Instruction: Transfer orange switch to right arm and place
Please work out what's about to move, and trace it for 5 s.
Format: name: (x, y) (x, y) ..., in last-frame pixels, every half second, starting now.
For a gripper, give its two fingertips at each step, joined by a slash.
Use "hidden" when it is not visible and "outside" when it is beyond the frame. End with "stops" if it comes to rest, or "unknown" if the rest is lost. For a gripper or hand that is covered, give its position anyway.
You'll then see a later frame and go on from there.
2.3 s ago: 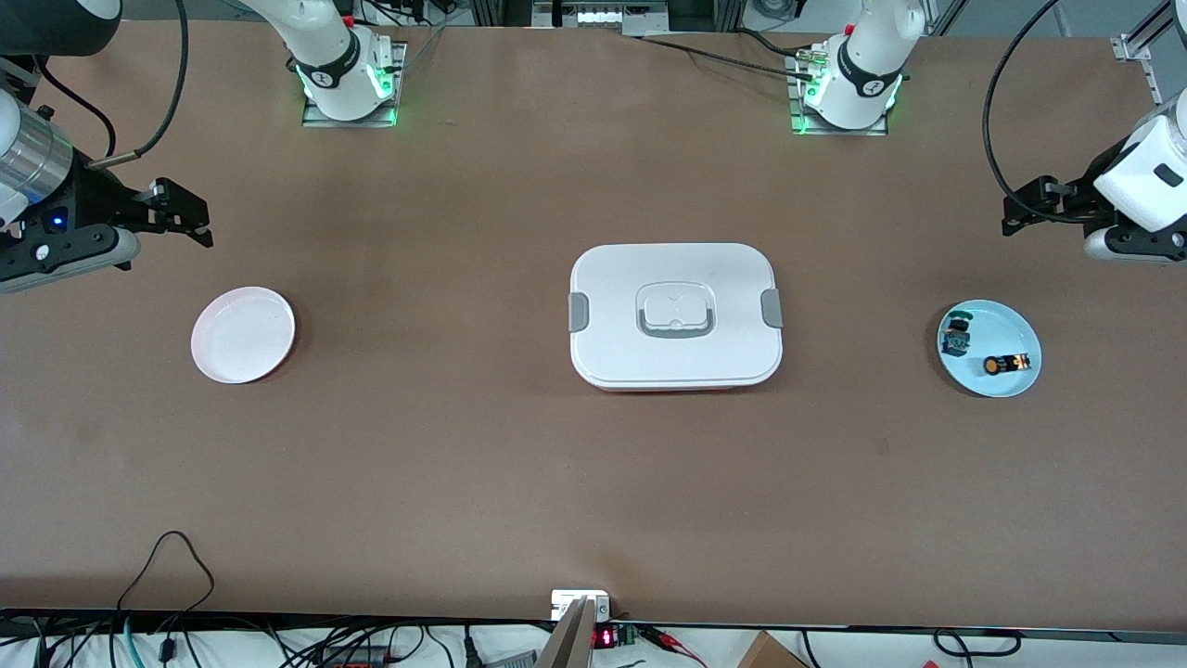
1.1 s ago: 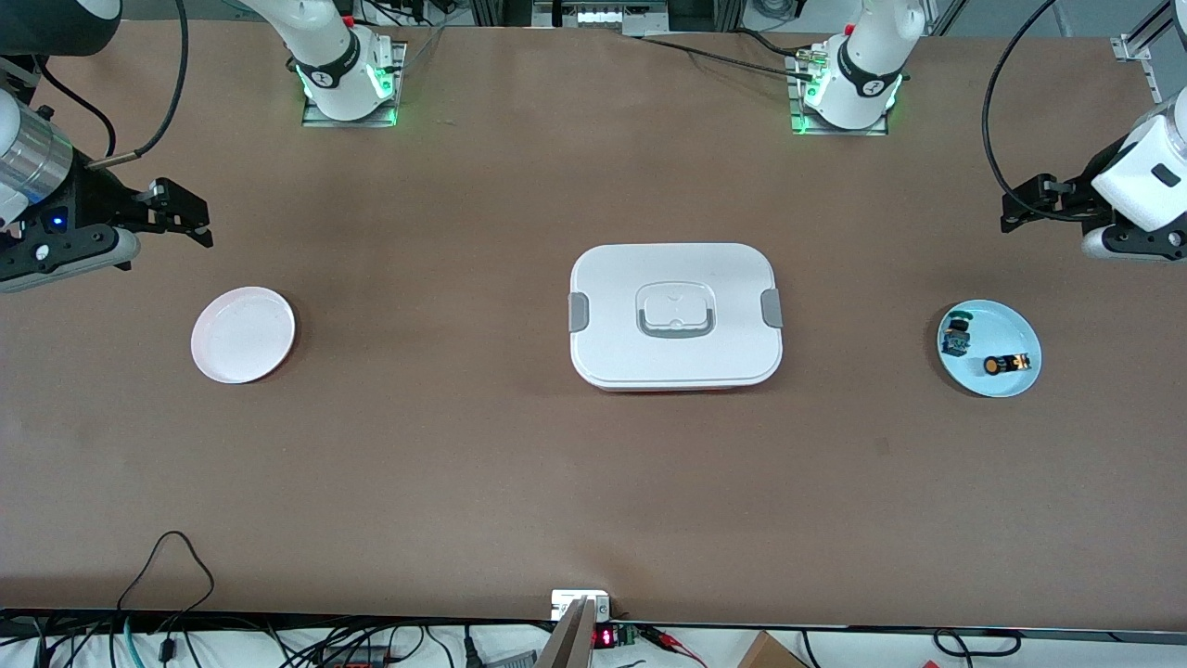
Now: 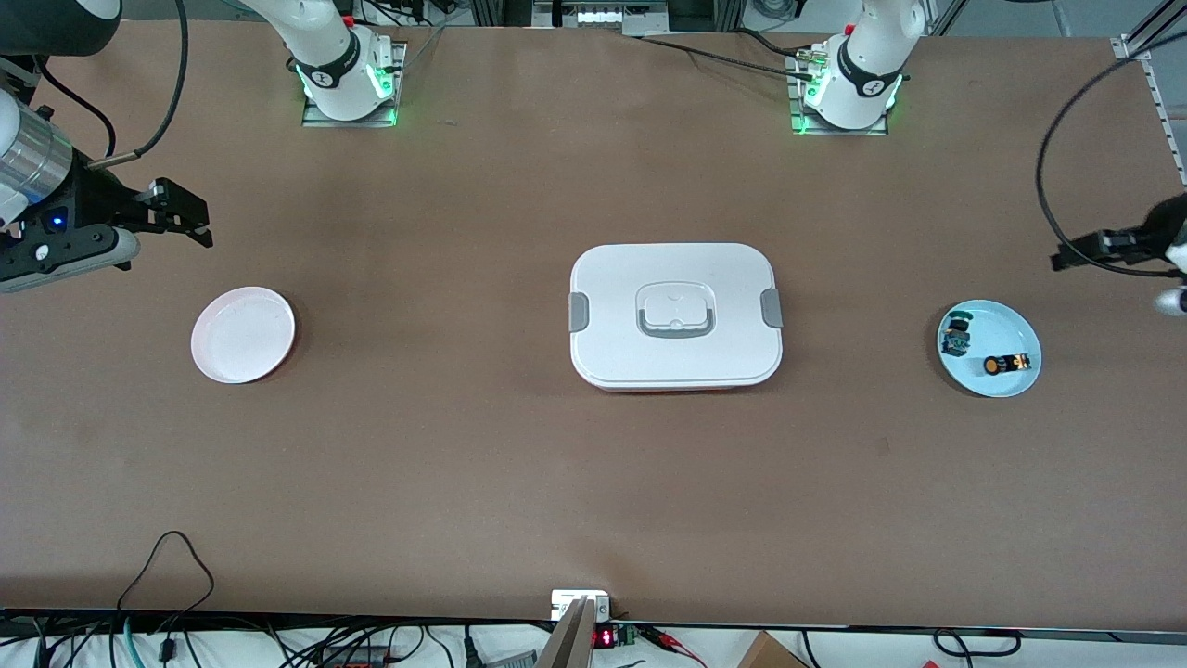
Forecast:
orange and black switch: (1007, 364) (1007, 364) (1007, 364) (1007, 364) (1007, 364) (1007, 364) (1006, 364) (1004, 364) (1002, 365) (999, 359) (961, 335)
robot's left gripper: (1053, 264)/(1120, 259) (1038, 332)/(1093, 324) (1026, 369)/(1075, 364) (992, 358)/(1034, 352) (995, 364)/(1038, 359) (991, 367)/(1031, 362) (991, 368)/(1030, 362) (983, 369)/(1018, 363) (985, 370)/(1013, 366) (994, 361)/(1023, 361) (972, 333)/(997, 341)

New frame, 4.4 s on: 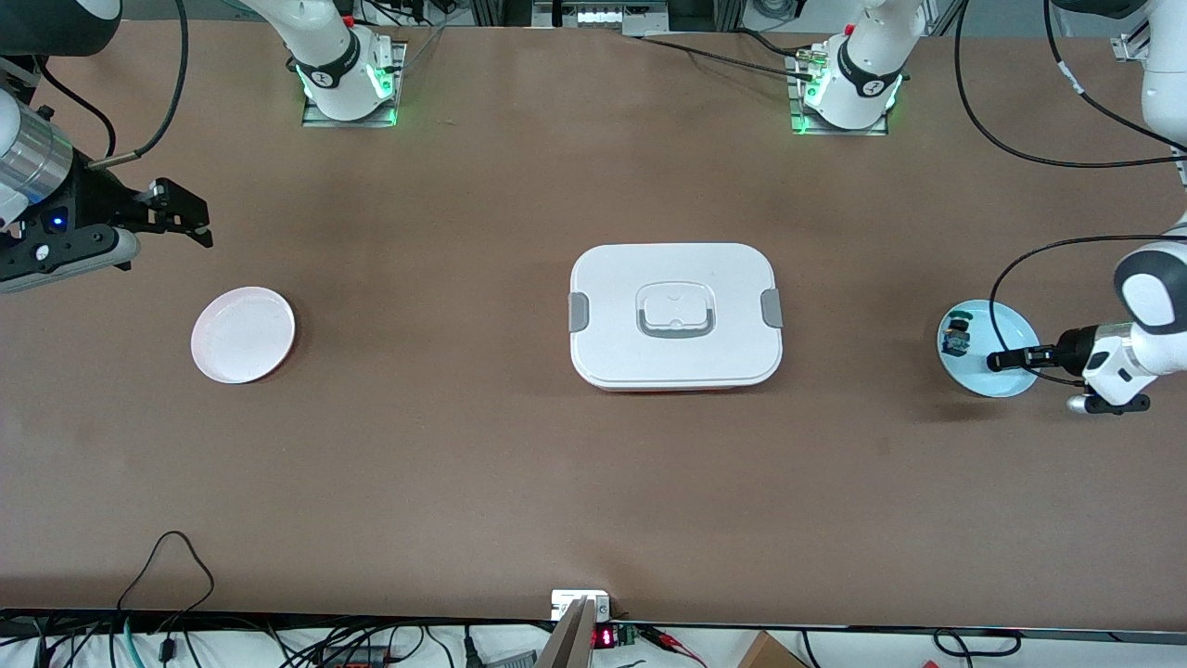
orange and black switch: (1003, 362) (966, 338) (909, 317) (818, 308) (727, 311) (656, 308) (640, 304) stops
robot's left gripper: (990, 363)/(1019, 362) (982, 337)/(1008, 344) (894, 304)/(908, 322) (809, 283)/(804, 321) (736, 288)/(725, 336) (644, 283)/(641, 333) (633, 280)/(631, 328) (636, 281)/(634, 330) (640, 280)/(637, 328) (637, 276)/(634, 324) (633, 272)/(629, 319)
robot's right gripper: (131, 263)/(206, 242) (131, 263)/(206, 242) (131, 263)/(206, 243) (136, 266)/(211, 245) (157, 272)/(226, 248) (202, 265)/(270, 236) (365, 264)/(408, 226) (479, 295)/(495, 265) (587, 319)/(595, 286) (626, 325)/(632, 292) (644, 323)/(653, 290)

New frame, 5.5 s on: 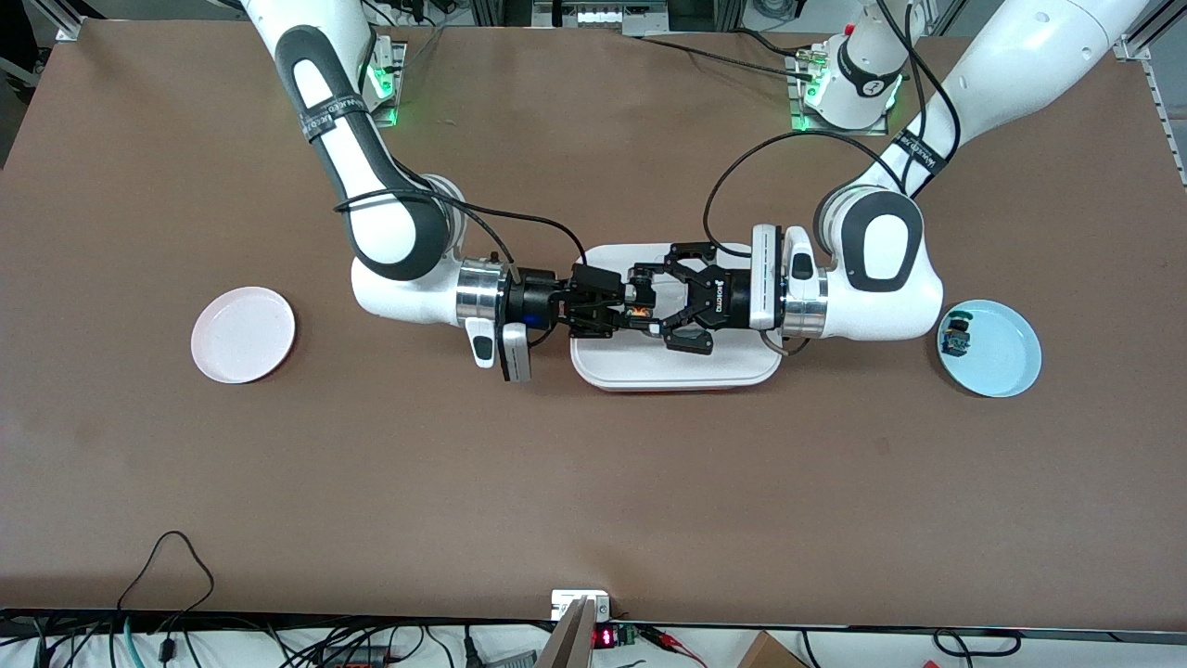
orange and black switch: (640, 297) (640, 297) (639, 297) (634, 300) (606, 307) (540, 309) (418, 308) (320, 313) (282, 323) (244, 333) (231, 337)
robot's left gripper: (633, 271)/(629, 319) (633, 272)/(629, 319) (633, 271)/(630, 320) (640, 265)/(636, 329) (644, 257)/(638, 322) (691, 242)/(678, 306) (749, 215)/(741, 277) (839, 214)/(861, 272) (915, 246)/(967, 289) (968, 234)/(1040, 267) (980, 208)/(1060, 221)
robot's right gripper: (650, 321)/(656, 299) (652, 321)/(656, 308) (652, 321)/(655, 309) (647, 325)/(651, 314) (628, 332)/(630, 320) (557, 334)/(557, 321) (449, 329)/(452, 317) (276, 332)/(287, 321) (186, 367)/(202, 357) (213, 360)/(230, 354) (237, 350)/(254, 345)

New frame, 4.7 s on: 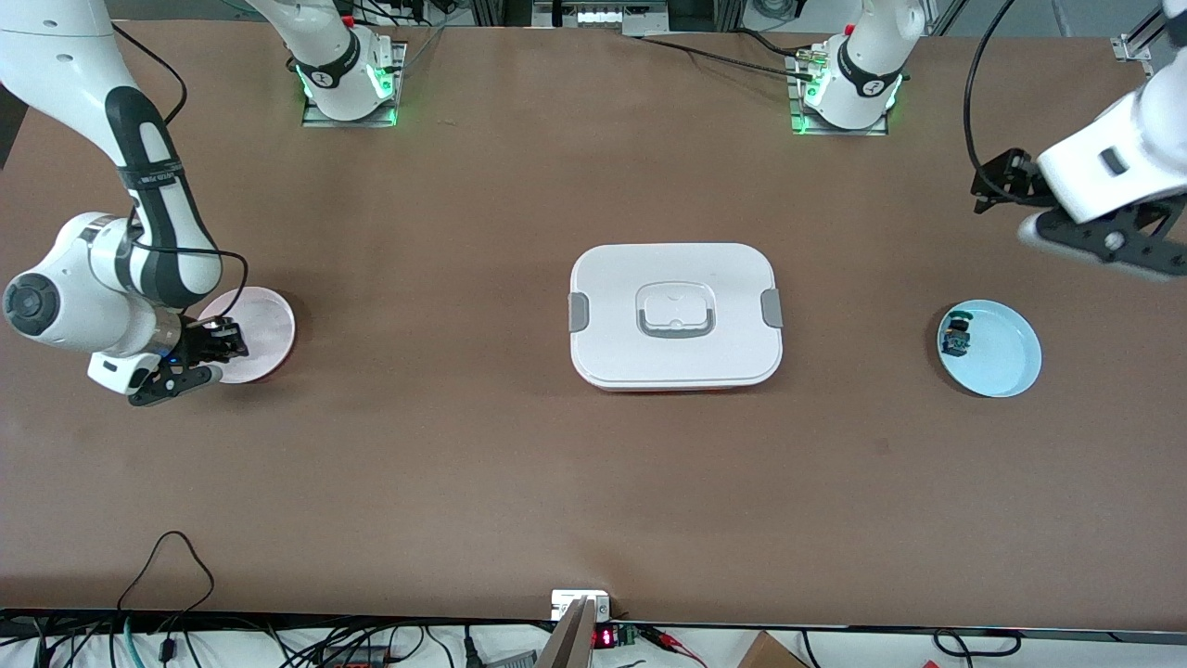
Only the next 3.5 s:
robot's right gripper: (225, 357)/(241, 351) (239, 349)/(256, 344) (211, 358)/(258, 344) (203, 345)/(255, 323) (197, 292)/(259, 271) (177, 271)/(246, 253) (182, 275)/(252, 261) (183, 272)/(254, 260)

